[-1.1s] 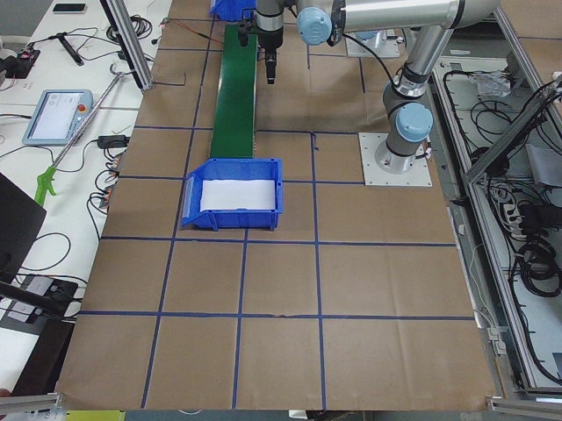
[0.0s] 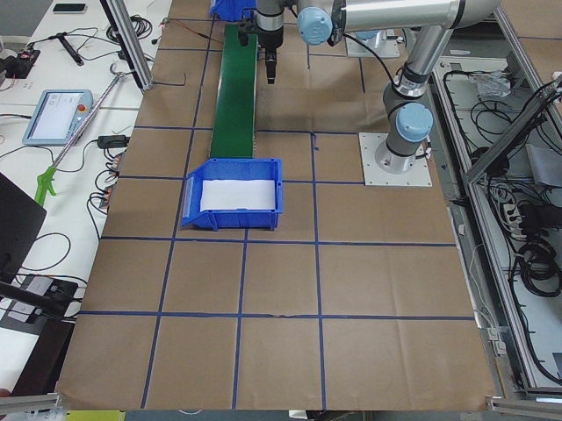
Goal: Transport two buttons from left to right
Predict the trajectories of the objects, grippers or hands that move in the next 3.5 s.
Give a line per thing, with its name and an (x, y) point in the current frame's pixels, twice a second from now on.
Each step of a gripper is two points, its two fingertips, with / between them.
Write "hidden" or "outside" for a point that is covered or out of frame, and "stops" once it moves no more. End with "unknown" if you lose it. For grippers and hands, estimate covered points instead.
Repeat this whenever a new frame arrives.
robot's right gripper: (236, 4)/(236, 0) outside outside outside outside outside outside outside

